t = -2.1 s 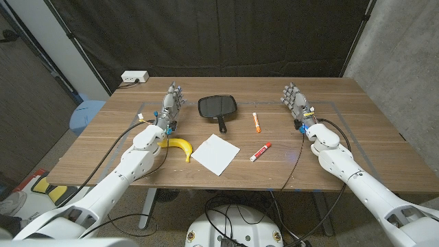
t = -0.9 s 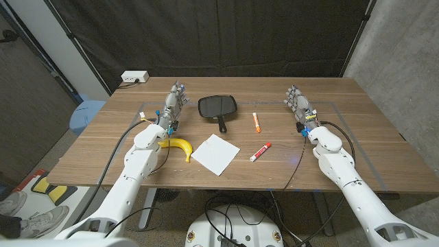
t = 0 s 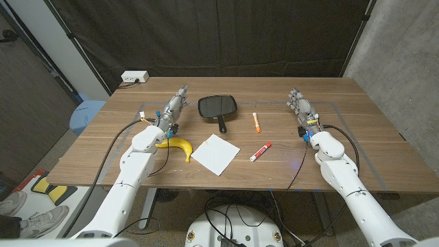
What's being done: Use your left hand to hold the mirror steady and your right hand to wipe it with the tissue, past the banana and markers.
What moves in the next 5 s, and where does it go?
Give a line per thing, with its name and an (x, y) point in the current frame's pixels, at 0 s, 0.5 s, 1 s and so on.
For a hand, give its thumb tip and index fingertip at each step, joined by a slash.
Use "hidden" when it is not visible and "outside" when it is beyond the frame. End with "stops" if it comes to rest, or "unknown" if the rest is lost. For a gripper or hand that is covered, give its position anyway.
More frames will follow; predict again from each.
left robot hand: (187, 85)/(185, 90) (188, 89)/(184, 93) (191, 93)/(185, 96) (196, 97)/(192, 104) (200, 99)/(197, 106) (204, 101)/(202, 108) (207, 103)/(207, 110) (211, 105)/(208, 115) (215, 109)/(211, 119) (218, 110)/(215, 122) (220, 112)/(219, 124)
right robot hand: (295, 88)/(291, 92) (296, 90)/(292, 93) (297, 93)/(294, 95) (299, 93)/(296, 95) (300, 93)/(296, 95) (301, 93)/(297, 95) (301, 93)/(298, 95) (302, 93)/(299, 94) (303, 93)/(300, 93) (305, 93)/(302, 93) (306, 93)/(304, 92)

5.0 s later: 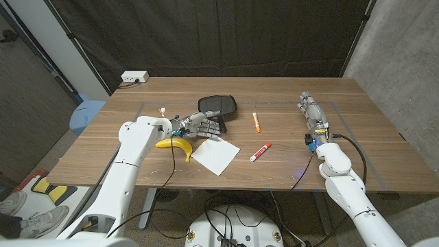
black hand mirror: (218, 109) (218, 109) (218, 109) (218, 109) (218, 108) (219, 107) (220, 104) (221, 99) (221, 94) (220, 91) (217, 89)
left robot hand: (220, 112)/(219, 124) (221, 114)/(223, 126) (224, 115)/(228, 126) (227, 117)/(231, 123) (226, 116)/(229, 120) (224, 115)/(227, 118) (222, 111)/(226, 115) (223, 107)/(226, 111) (223, 103)/(226, 108) (220, 101)/(224, 106) (215, 100)/(220, 104)
right robot hand: (306, 93)/(304, 92) (309, 92)/(305, 91) (310, 92)/(306, 91) (310, 92)/(306, 91) (310, 92)/(306, 91) (309, 92)/(305, 91) (308, 93)/(305, 91) (306, 94)/(303, 91) (299, 98)/(296, 92) (284, 102)/(283, 95) (265, 108)/(271, 99)

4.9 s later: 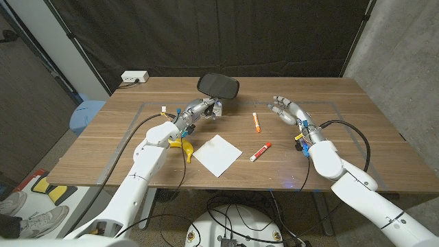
black hand mirror: (217, 89) (215, 86) (211, 84) (208, 82) stops
left robot hand: (215, 100)/(220, 104) (213, 98)/(218, 102) (209, 96)/(215, 99) (207, 94)/(213, 98) stops
right robot hand: (268, 106)/(274, 97) (254, 118)/(260, 105) (244, 129)/(249, 113) (234, 138)/(237, 120) (227, 144)/(230, 125) (222, 149)/(222, 130) (219, 155)/(218, 135) (218, 160)/(215, 140) (220, 162)/(214, 144) (223, 160)/(217, 148) (229, 156)/(223, 149)

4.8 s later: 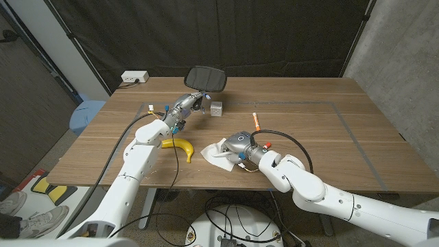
black hand mirror: (204, 82) (207, 82) (211, 85) (216, 89) (220, 93) (225, 96) (229, 97) (232, 97) (235, 98) (236, 100) (239, 106)
white paper tissue: (221, 154) (225, 152) (231, 133) (239, 119) (246, 106) (248, 99) (247, 96) (242, 98) (237, 100) (236, 102) (226, 97)
left robot hand: (204, 94)/(209, 97) (206, 94)/(211, 98) (209, 96)/(213, 101) (212, 99)/(216, 104) (215, 103)/(218, 108) (219, 104)/(221, 110) (223, 106)/(223, 112) (225, 106)/(226, 112) (228, 106)/(228, 113) (228, 108)/(229, 115) (229, 113)/(230, 121)
right robot hand: (227, 156)/(222, 149) (231, 155)/(226, 148) (237, 137)/(233, 131) (244, 124)/(241, 118) (251, 112)/(248, 105) (252, 106)/(249, 99) (251, 103)/(249, 96) (246, 105)/(244, 98) (241, 107)/(239, 100) (239, 108)/(237, 102) (230, 104)/(228, 97)

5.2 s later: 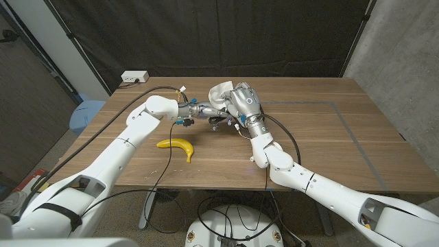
black hand mirror: (240, 108) (241, 112) (240, 109) (240, 107) (239, 105) (237, 101) (235, 97) (234, 97) (237, 101) (235, 99) (231, 95)
white paper tissue: (222, 95) (216, 91) (224, 86) (227, 83) (230, 84) (232, 88) (230, 93) (230, 94) (228, 92) (237, 88) (249, 83)
left robot hand: (230, 115)/(230, 123) (230, 117)/(228, 126) (225, 111)/(224, 119) (225, 109)/(224, 116) (224, 107)/(223, 115) (223, 105)/(222, 113) (221, 101)/(222, 108) (221, 101)/(223, 109) (224, 107)/(225, 114) (222, 106)/(223, 112) (218, 102)/(220, 109)
right robot hand: (226, 102)/(224, 95) (221, 98)/(217, 91) (228, 92)/(226, 85) (232, 90)/(229, 83) (234, 91)/(231, 84) (234, 95)/(232, 88) (231, 100)/(229, 93) (231, 102)/(229, 95) (230, 98)/(228, 91) (240, 94)/(238, 87) (253, 90)/(251, 83)

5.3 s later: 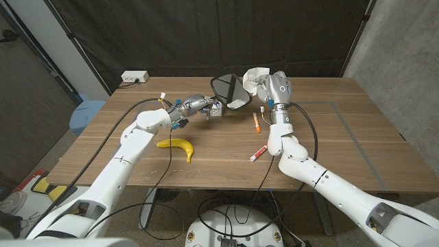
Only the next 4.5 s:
black hand mirror: (229, 93) (224, 91) (220, 95) (215, 99) (214, 104) (214, 106) stops
white paper tissue: (256, 80) (265, 88) (273, 97) (281, 104) (283, 107) (285, 109) (284, 110) stops
left robot hand: (216, 100)/(219, 106) (212, 99)/(216, 104) (210, 102)/(214, 107) (208, 106)/(212, 110) (206, 109)/(212, 114) (206, 112)/(213, 117) (207, 111)/(214, 118) (208, 106)/(215, 119) (209, 102)/(215, 121) (208, 101)/(215, 123)
right robot hand: (261, 88)/(259, 80) (269, 94)/(268, 87) (278, 101)/(278, 94) (285, 107)/(286, 100) (288, 110)/(289, 103) (288, 112)/(290, 105) (287, 113)/(289, 106) (286, 114)/(289, 106) (284, 117)/(289, 106) (283, 119)/(289, 106)

